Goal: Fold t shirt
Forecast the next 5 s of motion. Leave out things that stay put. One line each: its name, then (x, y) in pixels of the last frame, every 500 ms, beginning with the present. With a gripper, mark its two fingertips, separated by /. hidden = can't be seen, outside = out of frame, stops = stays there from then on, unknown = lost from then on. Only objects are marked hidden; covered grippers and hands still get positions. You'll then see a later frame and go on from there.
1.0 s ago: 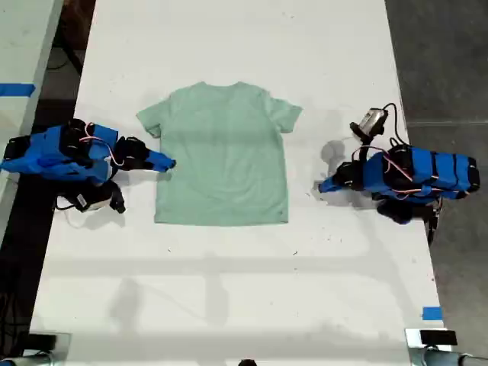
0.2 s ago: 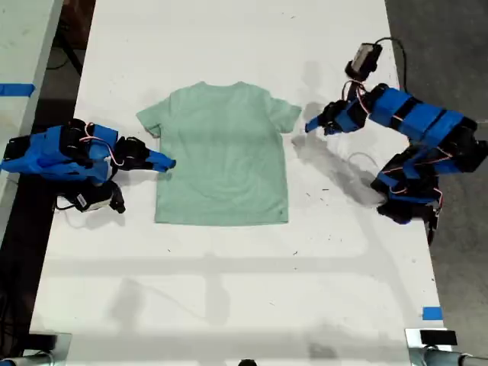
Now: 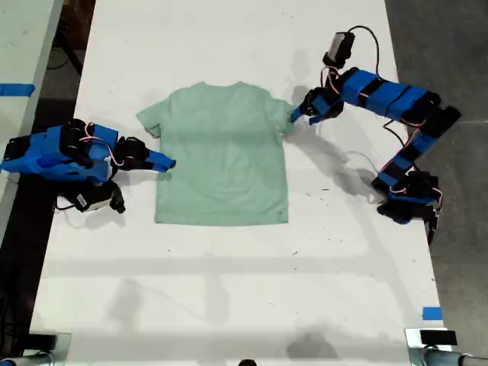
robot's right gripper: (307, 116)/(319, 120) (295, 106)/(297, 107) (242, 120)/(244, 120) (235, 126)/(249, 125) (296, 137)/(296, 137) (320, 187)/(320, 187) (324, 192)/(324, 192) (325, 200)/(330, 201) (325, 197)/(330, 197) (324, 193)/(330, 194) (326, 178)/(327, 180)

